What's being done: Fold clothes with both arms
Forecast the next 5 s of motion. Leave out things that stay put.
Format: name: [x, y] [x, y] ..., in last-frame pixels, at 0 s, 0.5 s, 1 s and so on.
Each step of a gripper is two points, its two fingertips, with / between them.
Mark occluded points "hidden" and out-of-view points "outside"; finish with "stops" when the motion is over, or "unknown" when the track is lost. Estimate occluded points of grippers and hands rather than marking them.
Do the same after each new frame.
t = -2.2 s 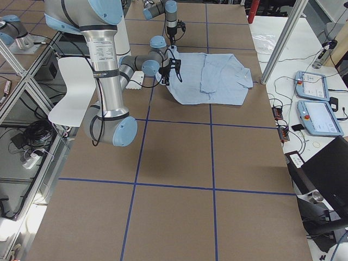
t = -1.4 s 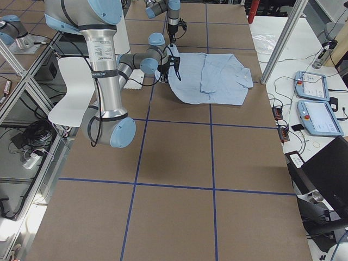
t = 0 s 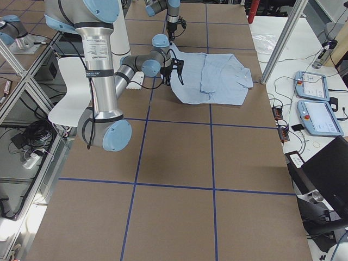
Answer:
light blue shirt: [208, 77] [211, 78] [214, 79] [217, 79] [221, 79] [223, 77] stops
robot's left gripper: [171, 45]/[171, 45] [174, 43]/[174, 43] [186, 35]/[186, 35] [199, 36]/[199, 36] [213, 36]/[213, 36] [225, 40]/[225, 40] [228, 44]/[228, 45] [227, 47]/[227, 47] [224, 44]/[230, 47] [222, 41]/[228, 44] [221, 39]/[227, 41]
robot's right gripper: [169, 85]/[169, 85] [172, 84]/[172, 84] [185, 81]/[185, 81] [204, 83]/[204, 83] [217, 84]/[217, 84] [228, 85]/[228, 85] [236, 90]/[236, 90] [236, 93]/[236, 93] [231, 93]/[231, 97] [213, 89]/[213, 99] [206, 92]/[205, 103]

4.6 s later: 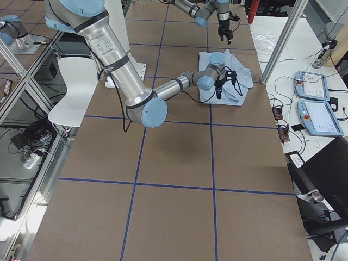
light blue shirt: [224, 78] [224, 78] [224, 78] [222, 80] [218, 84] [214, 88] [202, 91] [188, 93] [173, 96] [169, 97] [169, 97]
robot's left gripper: [222, 41]/[228, 43] [221, 39]/[227, 41] [220, 38]/[226, 41] [220, 38]/[226, 41] [220, 38]/[226, 40] [218, 36]/[224, 38] [216, 34]/[222, 36] [214, 35]/[220, 37] [203, 46]/[208, 49] [188, 61]/[193, 66] [187, 66]/[191, 70]
robot's right gripper: [211, 89]/[210, 100] [206, 93]/[205, 104] [205, 96]/[205, 106] [205, 100]/[205, 103] [203, 98]/[203, 99] [185, 99]/[185, 99] [148, 88]/[148, 88] [130, 80]/[130, 86] [151, 69]/[152, 82] [168, 67]/[169, 80] [171, 67]/[171, 80]

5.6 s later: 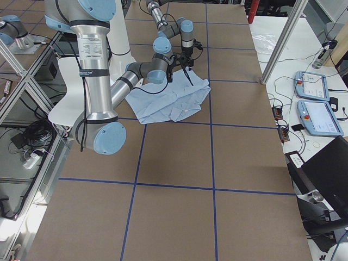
light blue shirt: [169, 97] [169, 96] [174, 91] [184, 86] [196, 82] stops
robot's left gripper: [187, 67]/[190, 71] [186, 69]/[187, 69] [191, 62]/[191, 63] [211, 59]/[211, 59] [227, 62]/[227, 62] [231, 61]/[232, 61] [226, 56]/[230, 59] [215, 43]/[218, 46] [207, 37]/[210, 40] stops
robot's right gripper: [171, 67]/[171, 80] [172, 67]/[172, 81] [173, 68]/[173, 81] [174, 68]/[174, 81] [176, 68]/[176, 82] [177, 69]/[177, 82] [179, 70]/[179, 83] [179, 70]/[180, 79] [179, 76]/[181, 83] stops

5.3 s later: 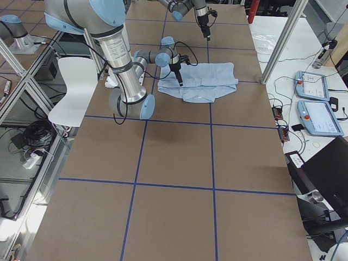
robot's left gripper: [206, 38]/[209, 41] [206, 39]/[209, 42] [205, 40]/[208, 42] [203, 42]/[207, 45] [203, 44]/[206, 46] [202, 44]/[206, 46] [202, 44]/[206, 46] [202, 44]/[206, 46] [202, 44]/[206, 46] [202, 43]/[206, 46] [193, 50]/[197, 53]
robot's right gripper: [179, 79]/[182, 86] [178, 82]/[181, 88] [177, 84]/[180, 90] [181, 90]/[185, 96] [183, 90]/[188, 97] [173, 81]/[177, 88] [168, 81]/[172, 88] [169, 86]/[173, 92] [176, 96]/[180, 102] [181, 95]/[185, 103] [181, 85]/[185, 94]

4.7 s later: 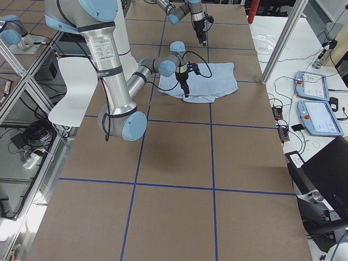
robot's left gripper: [201, 44]/[205, 47] [182, 56]/[185, 59] [164, 62]/[168, 66] [160, 63]/[164, 68] [160, 65]/[162, 68] [162, 64]/[165, 67] [162, 64]/[165, 67] [162, 64]/[165, 68] [163, 66]/[163, 66] [165, 65]/[165, 65] [165, 64]/[165, 64]
robot's right gripper: [183, 90]/[187, 98] [179, 82]/[181, 91] [173, 76]/[174, 86] [172, 75]/[172, 85] [172, 76]/[172, 86] [172, 76]/[172, 86] [172, 76]/[173, 86] [172, 76]/[173, 86] [172, 75]/[173, 86] [170, 75]/[170, 85] [165, 79]/[161, 89]

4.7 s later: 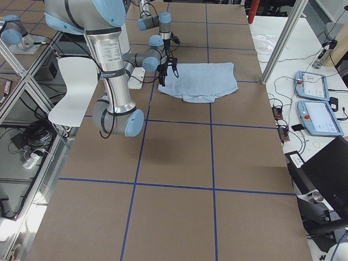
light blue shirt: [198, 82] [198, 82] [198, 82] [198, 82] [198, 82] [198, 82] [199, 81] [200, 81] [200, 81] [194, 80] [184, 79]
robot's left gripper: [165, 64]/[165, 64] [165, 64]/[165, 64] [166, 64]/[166, 64] [166, 64]/[166, 64] [167, 64]/[167, 64] [167, 64]/[167, 64] [168, 63]/[168, 63] [168, 63]/[168, 63] [168, 62]/[168, 62] [162, 55]/[162, 55] [146, 46]/[146, 46]
robot's right gripper: [167, 76]/[165, 86] [165, 81]/[160, 90] [164, 82]/[158, 91] [163, 84]/[157, 92] [162, 85]/[157, 93] [162, 86]/[158, 92] [162, 87]/[159, 92] [161, 87]/[161, 88] [163, 83]/[163, 83] [159, 73]/[159, 73] [147, 62]/[147, 62]

